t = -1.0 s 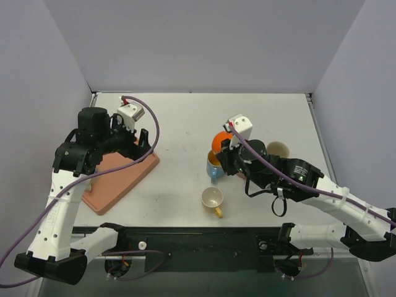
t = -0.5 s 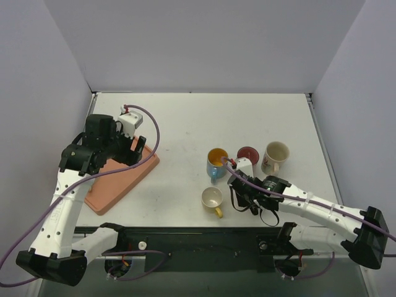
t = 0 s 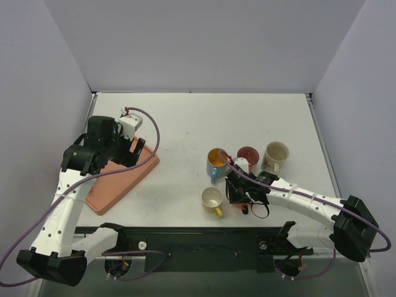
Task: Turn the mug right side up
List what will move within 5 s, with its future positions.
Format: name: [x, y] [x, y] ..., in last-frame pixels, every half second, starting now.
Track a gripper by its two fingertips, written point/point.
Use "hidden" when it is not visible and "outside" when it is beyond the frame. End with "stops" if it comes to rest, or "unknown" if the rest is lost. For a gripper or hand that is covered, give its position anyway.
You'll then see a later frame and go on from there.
cream mug with blue pattern: hidden hidden [88, 170] [87, 168] [95, 161] [115, 150] [135, 141] [141, 133] [146, 126] [147, 127] [183, 153]
robot's left gripper: [118, 148]/[138, 158] [100, 156]/[122, 162] [73, 185]/[94, 184] [77, 182]/[89, 180] [89, 178]/[94, 177] [106, 147]/[110, 147] [126, 149]/[128, 148] [133, 138]/[134, 136] [140, 142]/[141, 140] [143, 146]/[144, 142] [120, 139]/[133, 136]
robot's right gripper: [231, 200]/[235, 199] [233, 193]/[241, 191] [233, 183]/[246, 180] [232, 184]/[246, 180] [232, 183]/[245, 178] [212, 172]/[226, 167] [165, 167]/[180, 161] [140, 157]/[155, 154] [139, 141]/[149, 138] [143, 136]/[144, 135] [171, 147]/[172, 146]

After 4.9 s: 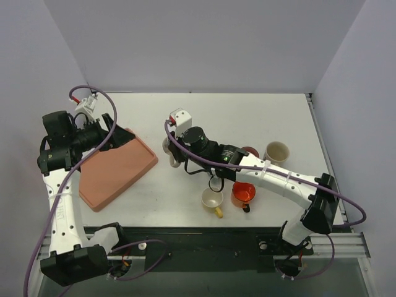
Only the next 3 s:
cream mug with blue pattern: [175, 149] [235, 175] [275, 195] stops
robot's left gripper: [122, 138]/[134, 135] [109, 142]/[126, 143] [111, 148]/[128, 148] [112, 146]/[129, 147] [111, 146]/[128, 147] [109, 144]/[127, 143] [107, 148]/[125, 144]
robot's right gripper: [169, 146]/[170, 146] [233, 165]/[234, 164] [265, 196]/[267, 196] [262, 197]/[264, 197] [254, 179]/[277, 180] [306, 155]/[328, 169] [303, 171]/[321, 186]

